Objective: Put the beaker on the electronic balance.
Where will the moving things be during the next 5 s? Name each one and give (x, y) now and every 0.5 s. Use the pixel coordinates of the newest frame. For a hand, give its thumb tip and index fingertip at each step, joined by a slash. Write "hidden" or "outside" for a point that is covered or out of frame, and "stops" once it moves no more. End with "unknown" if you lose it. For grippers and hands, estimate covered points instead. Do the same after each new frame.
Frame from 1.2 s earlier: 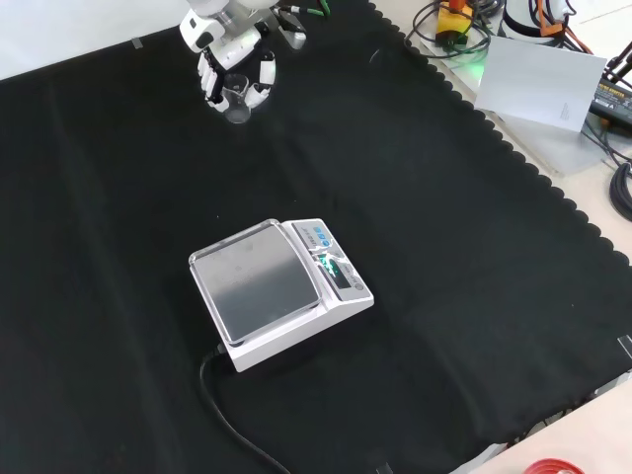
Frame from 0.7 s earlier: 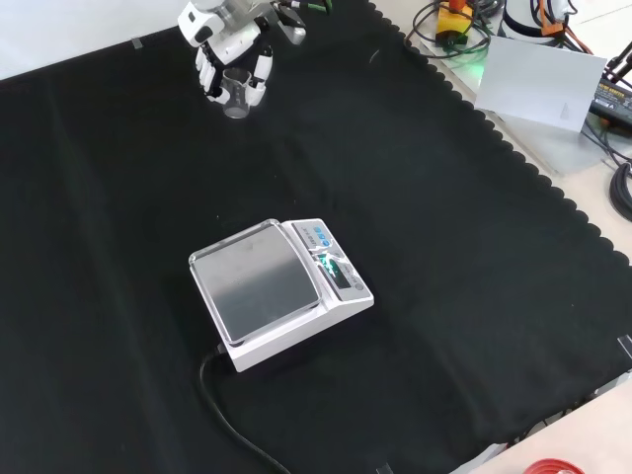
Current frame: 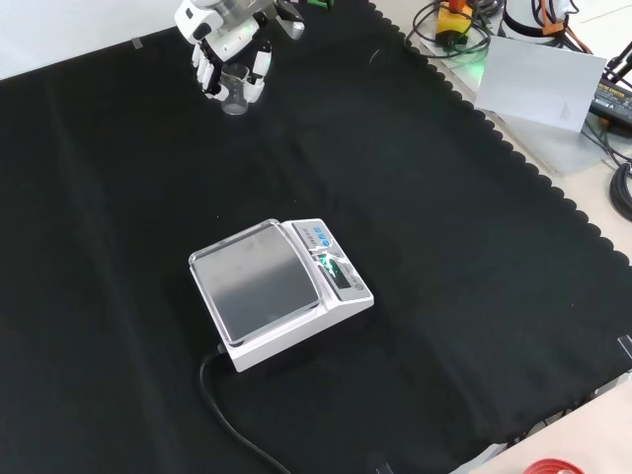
clear glass beaker: (234, 90) (235, 95) (235, 102) (232, 104) (230, 107) (230, 116) (234, 134) (242, 157) (251, 179) (263, 208) (271, 228)
white five-fingered robot hand: (247, 98)/(226, 95) (248, 103)/(228, 101) (248, 109)/(228, 108) (246, 111)/(226, 110) (244, 114)/(224, 114) (244, 123)/(225, 123) (248, 140)/(230, 141) (258, 162)/(241, 165) (269, 182)/(253, 187) (281, 209)/(265, 215) (288, 229)/(272, 236)

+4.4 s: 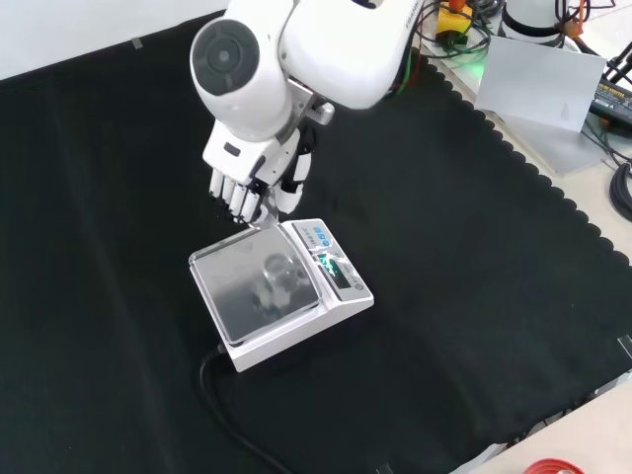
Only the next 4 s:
clear glass beaker: (262, 204) (269, 224) (277, 244) (278, 251) (275, 248) stops
white five-fingered robot hand: (279, 205)/(264, 211) (286, 225)/(270, 232) (293, 245)/(277, 252) (294, 260)/(277, 268) (289, 269)/(274, 278) (284, 271)/(270, 282) (286, 265)/(260, 284) (295, 245)/(236, 275) (304, 202)/(246, 225)

